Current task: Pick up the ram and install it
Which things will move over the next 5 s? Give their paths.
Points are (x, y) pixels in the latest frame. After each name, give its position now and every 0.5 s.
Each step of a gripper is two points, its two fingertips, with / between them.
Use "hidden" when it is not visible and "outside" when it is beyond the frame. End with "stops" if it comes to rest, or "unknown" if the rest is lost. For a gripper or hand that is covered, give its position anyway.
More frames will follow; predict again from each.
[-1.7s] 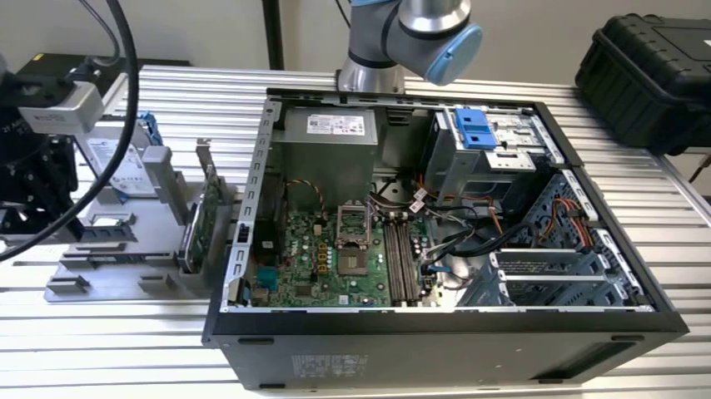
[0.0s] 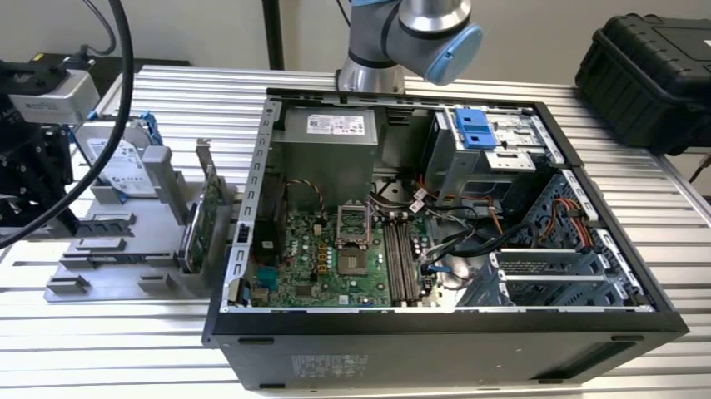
RAM stick: (60, 228) (59, 227) (58, 226) (57, 225) (56, 224) (55, 222) (54, 221) stops
gripper: (65, 231)/(65, 231) (64, 230)/(64, 230) (63, 229)/(63, 229) (62, 227)/(62, 227) (60, 226)/(60, 226) (59, 224)/(59, 224) (58, 223)/(58, 223) stops

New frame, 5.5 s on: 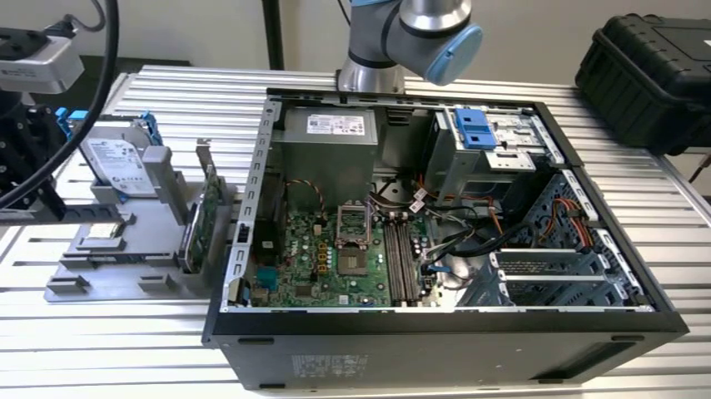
RAM stick: (47, 214) (45, 212) (44, 210) (43, 209) (41, 207) (40, 206) (38, 204) (36, 201) (34, 199) (32, 197) (30, 195)
gripper: (52, 216)/(52, 216) (50, 214)/(50, 214) (49, 213)/(49, 213) (48, 211)/(48, 211) (46, 210)/(46, 210) (44, 208)/(44, 208) (43, 206)/(43, 206) (41, 204)/(41, 204) (39, 202)/(39, 202) (37, 199)/(37, 199) (35, 196)/(35, 196)

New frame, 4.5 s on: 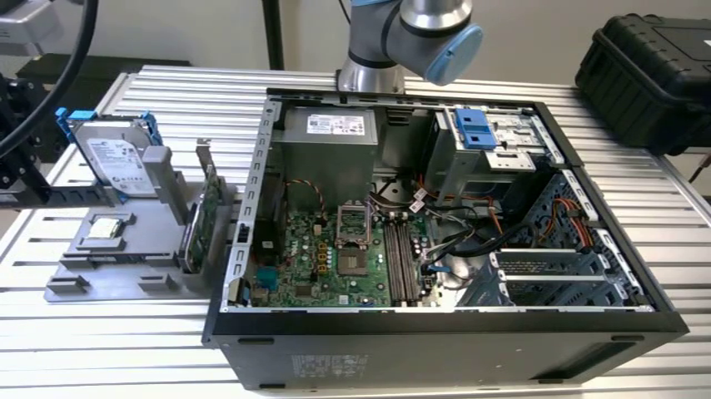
RAM stick: (32, 197) (30, 195) (27, 192) (24, 190) (21, 186) (17, 181) (14, 178) (10, 174) (7, 171) stops
gripper: (37, 199)/(37, 199) (35, 196)/(35, 196) (32, 194)/(32, 194) (30, 191)/(30, 191) (26, 187)/(26, 187) (23, 183)/(23, 183) (20, 179)/(20, 179) (16, 176)/(16, 176) (14, 172)/(14, 172) stops

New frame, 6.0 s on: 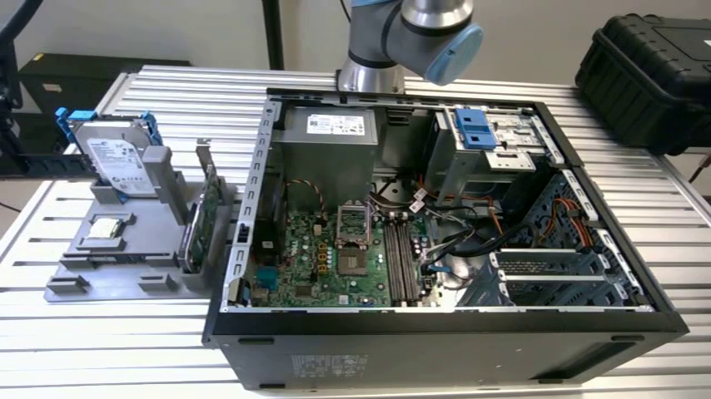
RAM stick: (6, 166) (10, 166) (16, 166) (21, 166) (27, 165) (31, 165) (36, 165) (40, 165) (46, 165) (51, 164) (56, 164)
gripper: (16, 169)/(16, 169) (21, 168)/(21, 168) (26, 168)/(26, 168) (31, 168)/(31, 168) (36, 168)/(36, 168) (41, 167)/(41, 167) (46, 167)/(46, 167) (52, 167)/(52, 167) (57, 166)/(57, 166) (62, 166)/(62, 166) (67, 166)/(67, 166)

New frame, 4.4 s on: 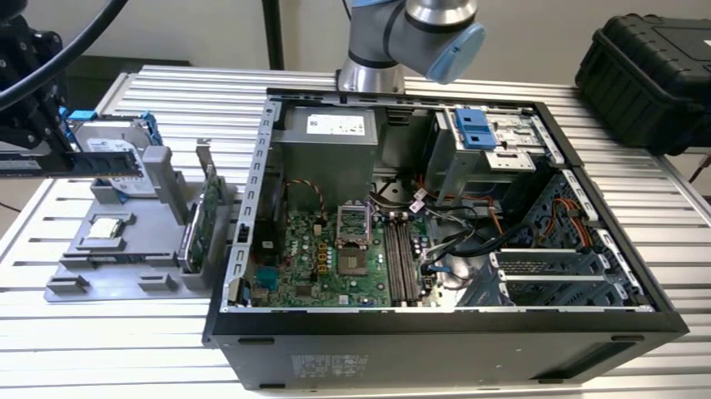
RAM stick: (50, 164) (55, 164) (59, 164) (63, 163) (67, 163) (72, 163) (77, 162) (81, 162) (86, 162) (91, 162) (95, 161)
gripper: (61, 166)/(61, 166) (66, 166)/(66, 166) (70, 166)/(70, 166) (75, 165)/(75, 165) (79, 165)/(79, 165) (84, 165)/(84, 165) (88, 165)/(88, 165) (93, 164)/(93, 164) (97, 164)/(97, 164) (102, 164)/(102, 164) (106, 163)/(106, 163)

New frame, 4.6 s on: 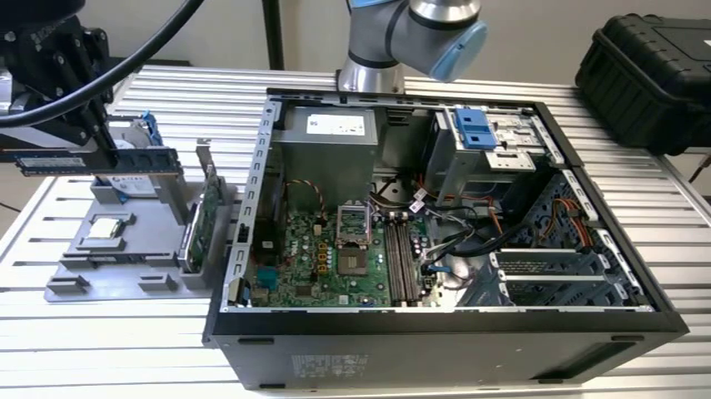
RAM stick: (92, 162) (96, 161) (100, 161) (104, 161) (109, 160) (113, 160) (117, 160) (122, 160) (127, 160) (131, 159) (134, 159)
gripper: (103, 164)/(103, 164) (107, 163)/(107, 163) (111, 163)/(111, 163) (115, 163)/(115, 163) (119, 162)/(119, 162) (123, 162)/(123, 162) (127, 162)/(127, 162) (131, 162)/(131, 162) (136, 161)/(136, 161) (140, 161)/(140, 161) (143, 161)/(143, 161)

